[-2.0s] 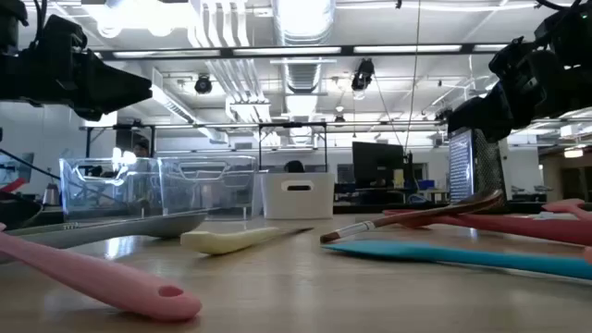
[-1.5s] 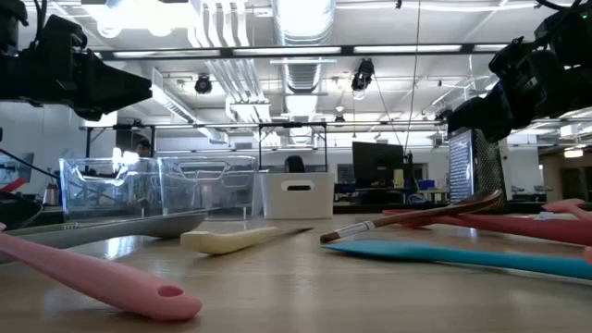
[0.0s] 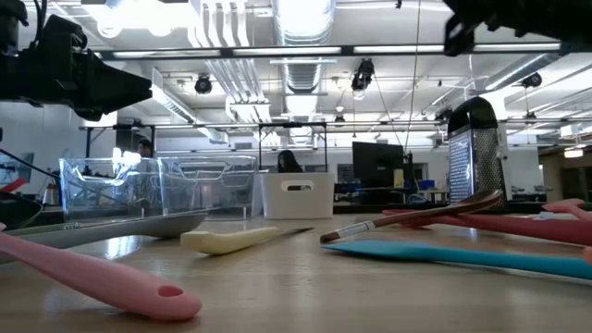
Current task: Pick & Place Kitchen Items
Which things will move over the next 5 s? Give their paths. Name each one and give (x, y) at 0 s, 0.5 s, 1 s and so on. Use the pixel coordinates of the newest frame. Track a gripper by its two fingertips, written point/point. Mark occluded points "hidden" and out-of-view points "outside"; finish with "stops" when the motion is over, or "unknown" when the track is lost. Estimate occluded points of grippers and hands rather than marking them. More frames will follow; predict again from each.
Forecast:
orange-handled knife: (589, 254) (589, 254) (589, 254) (589, 254) (589, 254) (589, 254) (589, 254) (589, 254) (589, 254) (586, 247) (579, 153)
robot's right gripper: outside outside (399, 18)/(398, 19) (487, 21)/(487, 21) (561, 59)/(561, 60) outside outside outside outside outside outside

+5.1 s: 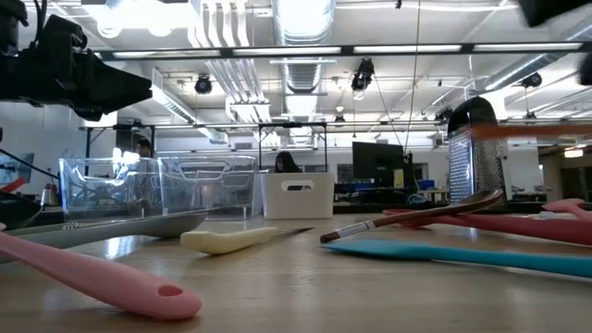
orange-handled knife: (578, 130) (433, 100) (329, 82) (300, 99) (300, 138) (296, 163) (295, 174) (297, 178) hidden hidden hidden
robot's right gripper: outside (391, 101)/(392, 102) (307, 79)/(308, 80) (293, 93)/(294, 94) (289, 126)/(290, 127) (288, 161)/(289, 161) (293, 173)/(294, 174) (300, 188)/(301, 188) (299, 190)/(300, 191) (294, 189)/(298, 191) (282, 164)/(291, 169)

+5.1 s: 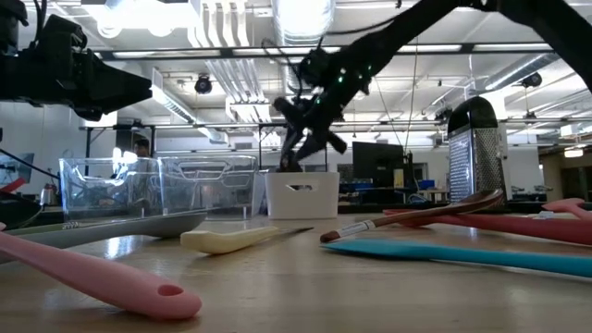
robot's left gripper: (152, 101)/(151, 95) (152, 101)/(151, 95) (152, 101)/(151, 95) (152, 102)/(151, 95) (153, 95)/(152, 85) (151, 73)/(143, 60) (155, 56)/(144, 42) (126, 52)/(116, 44) (25, 33)/(5, 25) outside (21, 60)/outside
robot's right gripper: (281, 150)/(290, 156) (320, 64)/(324, 68) (374, 8)/(374, 10) (404, 44)/(404, 44) (443, 89)/(443, 89) (462, 86)/(462, 86) (521, 112)/(521, 112) (559, 106)/(559, 106) (550, 104)/(550, 104) (511, 97)/(511, 97) (546, 80)/(546, 80)

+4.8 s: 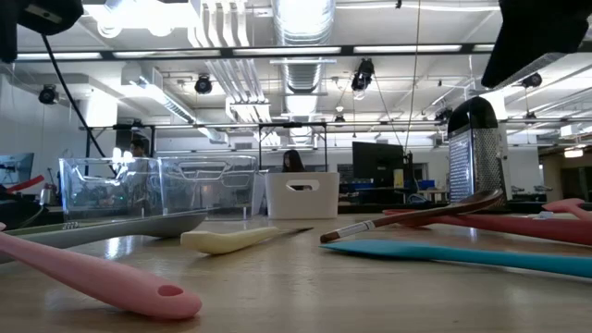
robot's left gripper: (6, 53)/outside (79, 55)/(68, 53) (94, 68)/(88, 68) (92, 78)/(86, 78) (91, 81)/(86, 81) (91, 81)/(86, 81) (90, 82)/(85, 82) (90, 82)/(85, 82) (90, 82)/(85, 83) (95, 77)/(90, 77) (148, 36)/(146, 33)
robot's right gripper: (488, 86)/(488, 86) outside outside outside outside outside outside outside outside outside outside

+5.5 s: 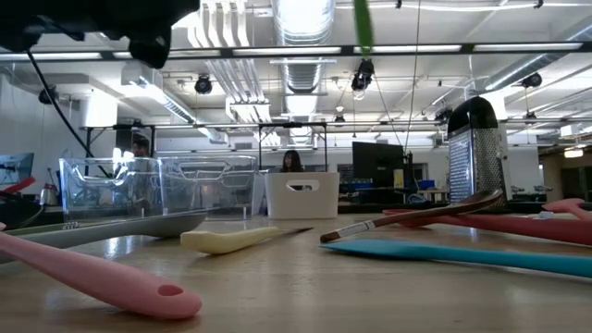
green spoon: (361, 7) (307, 7) (301, 8) (301, 8) (300, 6) (301, 6) (295, 6) (264, 13) (246, 48) (240, 92) (225, 142)
robot's left gripper: outside outside outside (282, 22)/(280, 9) (290, 5)/outside (315, 2)/outside outside (271, 20)/(271, 18) (224, 88)/(224, 88) (225, 114)/(224, 115) (219, 140)/(217, 141)
robot's right gripper: outside outside outside outside outside outside outside outside (393, 72)/(396, 76) (394, 83)/(397, 86) (393, 82)/(395, 83)

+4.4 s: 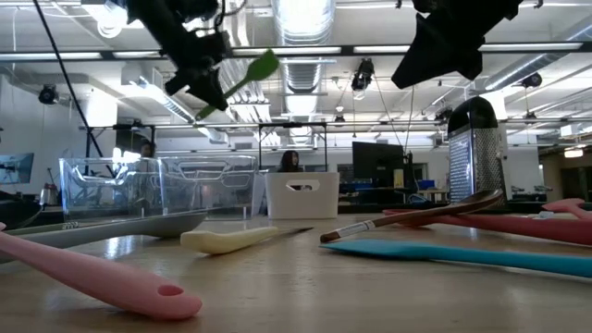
green spoon: (243, 81) (226, 136) (224, 165) (221, 184) (215, 201) (214, 208) (212, 216) stops
robot's left gripper: (224, 108)/(223, 109) (216, 135)/(214, 136) (220, 163)/(218, 164) (216, 185)/(214, 185) (212, 200)/(209, 200) (225, 189)/(212, 193) (227, 129)/(218, 135) (205, 44)/(206, 44) (187, 29)/(185, 21) (194, 54)/(192, 47) (194, 60)/(191, 53)
robot's right gripper: (394, 83)/(397, 87) (393, 82)/(396, 84) (394, 83)/(395, 84) (394, 82)/(395, 83) (394, 83)/(395, 84) (395, 85)/(396, 86) (395, 85)/(396, 86) (394, 85)/(396, 85) (389, 72)/(390, 73) (406, 53)/(405, 55) (439, 127)/(431, 129)

